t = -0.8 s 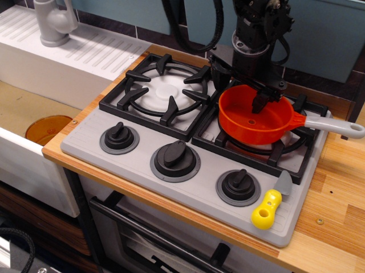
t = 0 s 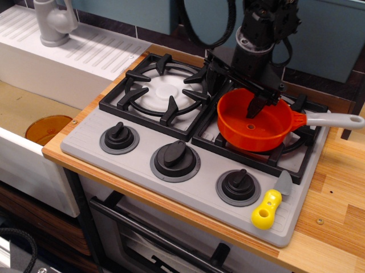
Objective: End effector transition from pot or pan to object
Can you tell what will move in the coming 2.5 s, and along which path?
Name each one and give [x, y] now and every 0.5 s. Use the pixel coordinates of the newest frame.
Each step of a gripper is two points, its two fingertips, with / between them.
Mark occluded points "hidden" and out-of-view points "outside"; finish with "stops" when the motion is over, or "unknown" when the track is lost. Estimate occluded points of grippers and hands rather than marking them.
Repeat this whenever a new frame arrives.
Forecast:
black robot gripper: [212, 95]/[250, 117] [219, 83]/[262, 107] [227, 71]/[275, 97] [232, 87]/[282, 115] [236, 122]/[287, 153] [238, 153]/[289, 183]

